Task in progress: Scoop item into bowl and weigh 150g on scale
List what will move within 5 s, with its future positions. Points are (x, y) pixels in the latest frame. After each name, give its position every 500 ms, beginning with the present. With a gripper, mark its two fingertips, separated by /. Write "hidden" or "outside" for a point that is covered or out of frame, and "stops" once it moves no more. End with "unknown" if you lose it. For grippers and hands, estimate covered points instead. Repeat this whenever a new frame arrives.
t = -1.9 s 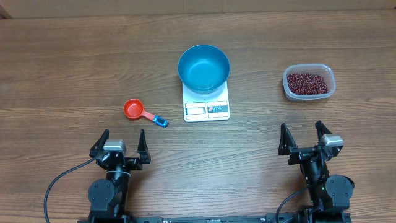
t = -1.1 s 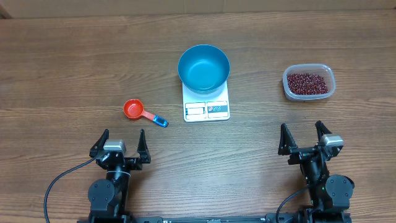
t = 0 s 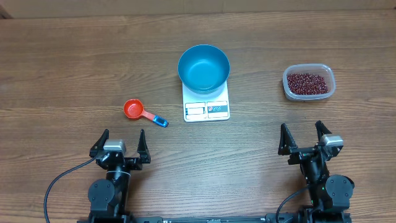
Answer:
robot's left gripper: (109, 130)/(142, 131) (109, 130)/(142, 131) (109, 130)/(142, 131) (109, 130)/(142, 131) (112, 127)/(146, 130) (96, 130)/(133, 131) (92, 115)/(131, 113) (121, 105)/(154, 109) (134, 109)/(157, 108) (118, 115)/(134, 105) (119, 121)/(130, 108)

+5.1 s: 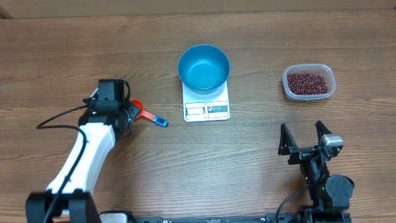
red measuring scoop with blue handle tip: (143, 113) (143, 113) (142, 114) (142, 121) (139, 110) (138, 113) (138, 116) (138, 122) (140, 126) (141, 126) (145, 127)
robot's left gripper: (120, 121)/(130, 108) (126, 122)/(133, 111) (130, 115)/(130, 115) (129, 121)/(130, 121) (124, 109)/(124, 109) (134, 106)/(134, 106) (124, 116)/(124, 116) (123, 129)/(123, 128) (125, 129)/(125, 129) (125, 129)/(125, 129) (130, 129)/(130, 129)
robot's right gripper: (284, 125)/(316, 122) (284, 125)/(316, 122) (284, 125)/(316, 122) (284, 125)/(316, 122) (284, 125)/(316, 122) (284, 125)/(316, 122) (284, 125)/(316, 122) (291, 123)/(325, 123) (295, 121)/(329, 123) (266, 137)/(282, 128) (265, 139)/(278, 130)

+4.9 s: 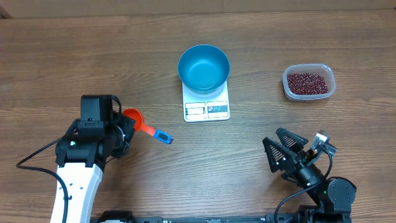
red measuring scoop with blue handle tip: (143, 126) (153, 129) (158, 130) (163, 130) (170, 131) (177, 134) (183, 135) stops
robot's left gripper: (129, 129)/(129, 129) (141, 132)/(141, 132) (146, 133)/(146, 133) (150, 134)/(150, 134) (156, 136)/(156, 136) (166, 140)/(166, 140) (168, 141)/(168, 141) (169, 141)/(169, 141) stops
robot's right gripper: (265, 139)/(278, 129) (268, 128)/(282, 129) (253, 121)/(263, 127) (224, 131)/(234, 131) (192, 142)/(207, 138) (183, 140)/(193, 141) (183, 139)/(190, 140) (184, 139)/(189, 140) stops

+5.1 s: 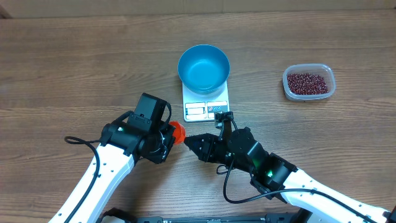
red measuring scoop with blue handle tip: (184, 137) (184, 137) (191, 140) (206, 139) (214, 141) (215, 142) (215, 142) (222, 139) (242, 138) (246, 137) (246, 136)
robot's left gripper: (171, 143)/(171, 142) (170, 147)/(173, 141) (166, 154)/(175, 134) (159, 157)/(172, 127) (156, 155)/(172, 127) (145, 128)/(173, 114) (141, 118)/(173, 119) (144, 115)/(175, 124) (161, 113)/(185, 134) (157, 112)/(181, 133) (156, 111)/(180, 132)
robot's right gripper: (187, 140)/(187, 140) (186, 140)/(186, 140) (192, 143)/(192, 143) (210, 142)/(210, 142) (216, 144)/(216, 144) (217, 145)/(217, 145) (217, 145)/(217, 145) (221, 144)/(221, 144) (246, 141)/(246, 141) stops

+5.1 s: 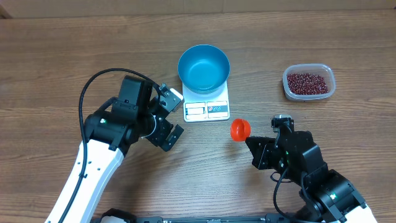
robot's left gripper: (155, 112)/(180, 133) (154, 106)/(179, 128) (154, 106)/(179, 128) (154, 106)/(179, 128) (157, 106)/(182, 129) (157, 107)/(181, 129) (151, 107)/(175, 131) (144, 108)/(170, 130) stops

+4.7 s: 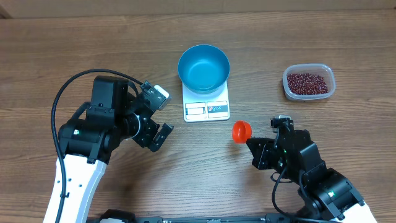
red measuring scoop with blue handle tip: (248, 138) (248, 138) (248, 137) (248, 137) (248, 136) (247, 136) (247, 136) (247, 135) (251, 126) (258, 115) (264, 112)
robot's left gripper: (146, 107)/(171, 129) (146, 107)/(171, 129) (146, 107)/(171, 129) (146, 107)/(171, 129) (146, 105)/(172, 127) (149, 106)/(173, 126) (150, 105)/(174, 125) (150, 105)/(174, 125) (176, 105)/(177, 106) (215, 110)/(215, 110) (213, 106)/(213, 106)
robot's right gripper: (249, 142)/(249, 142) (249, 141)/(249, 141) (249, 141)/(249, 141) (249, 141)/(249, 141) (249, 140)/(249, 140) (249, 140)/(249, 140) (249, 139)/(249, 139) (249, 139)/(249, 139) (249, 131)/(249, 131) (265, 116)/(265, 116) (273, 114)/(273, 114)

